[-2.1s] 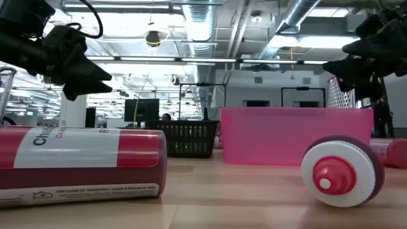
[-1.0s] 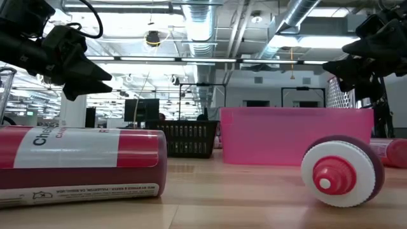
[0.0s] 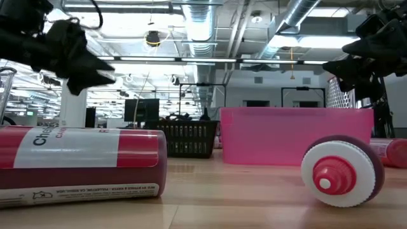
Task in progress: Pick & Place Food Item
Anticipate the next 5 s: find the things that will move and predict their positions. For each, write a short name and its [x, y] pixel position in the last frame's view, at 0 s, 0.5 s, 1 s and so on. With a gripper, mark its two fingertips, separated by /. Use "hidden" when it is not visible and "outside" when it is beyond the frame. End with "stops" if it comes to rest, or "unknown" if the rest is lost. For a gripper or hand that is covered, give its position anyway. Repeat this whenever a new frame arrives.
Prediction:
robot's left gripper: [116, 81]/[116, 70] [122, 58]/[122, 37] [125, 59]/[125, 38] outside [143, 19]/outside outside [95, 36]/[96, 33] [77, 88]/[77, 91] [85, 106]/[79, 110] [94, 125]/[88, 133] [84, 132]/[78, 140]
robot's right gripper: [340, 51]/[322, 67] [340, 51]/[322, 67] [335, 26]/[318, 43] outside outside/[324, 11] outside/[325, 11] outside/[329, 3] outside outside/[329, 3] stops

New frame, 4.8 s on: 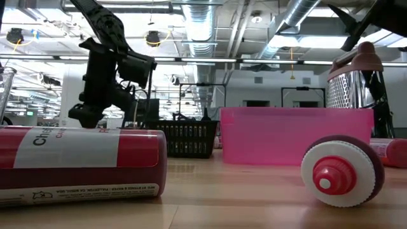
red snack packet: hidden hidden hidden hidden [108, 100] [165, 56] [247, 35] [288, 65] [292, 81] [289, 91] hidden
robot's left gripper: [94, 127]/[89, 134] [83, 133]/[78, 141] [84, 140]/[80, 146] [86, 141]/[86, 141] [92, 85]/[93, 85] [154, 27]/[154, 27] outside [284, 28]/[284, 28] [285, 47]/[285, 47] [283, 60]/[284, 57] [268, 87]/[282, 70]
robot's right gripper: outside/[328, 4] outside/[326, 7] outside/[325, 7] outside/[325, 8] outside/[324, 10] outside/[324, 13] outside/[324, 13] outside/[321, 18] stops

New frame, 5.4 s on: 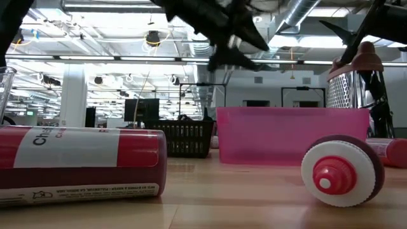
robot's left gripper: [256, 67]/[267, 51] [133, 57]/[145, 52] [96, 95]/[119, 88] [89, 120]/[114, 116] [89, 141]/[115, 140] [95, 148]/[109, 148] [128, 109]/[136, 104] outside outside outside outside
robot's right gripper: outside/[319, 20] outside/[325, 11] outside/[327, 8] outside/[327, 9] outside/[327, 7] outside/[328, 6] outside/[328, 6] outside/[327, 7] outside/[329, 3] stops

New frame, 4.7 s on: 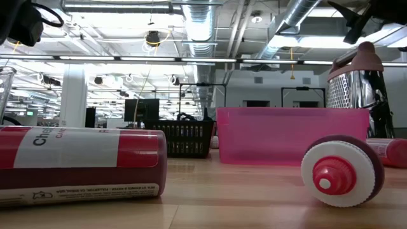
bright red sauce bottle: [388, 152] [388, 152] [388, 152] [388, 152] [388, 152] [388, 152] [388, 148] [387, 144] [366, 96] [309, 25] [260, 17]
robot's left gripper: outside outside outside outside outside outside outside outside outside [156, 9]/outside [198, 23]/outside
robot's right gripper: outside/[328, 1] outside/[328, 1] outside [363, 55]/[387, 68] [349, 101]/[379, 110] [340, 143]/[373, 149] [347, 155]/[379, 159] [348, 155]/[364, 157] [342, 106]/[356, 110] [278, 20]/[283, 29] [252, 17]/[256, 25]

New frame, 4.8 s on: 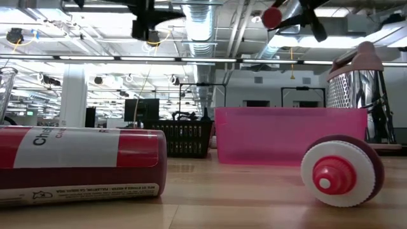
bright red sauce bottle: [272, 18] [242, 16] [225, 4] [221, 2] hidden hidden hidden hidden hidden hidden hidden
robot's left gripper: [186, 14]/outside [222, 17]/outside [223, 20]/outside [224, 14]/outside outside outside outside outside outside outside outside
robot's right gripper: [261, 20]/[265, 29] [232, 15]/[235, 24] [215, 2]/[218, 12] [212, 0]/[215, 11] outside/[214, 3] outside/[235, 9] outside/[254, 7] outside/[256, 6] outside/[256, 7] outside/[258, 11] outside/[277, 22]

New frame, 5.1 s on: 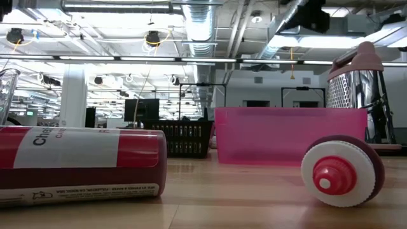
robot's left gripper: outside outside outside outside [2, 63]/outside outside outside [10, 69]/outside outside outside outside
robot's right gripper: [282, 8]/[285, 30] outside/[280, 6] outside/[294, 2] outside outside outside outside outside outside outside outside

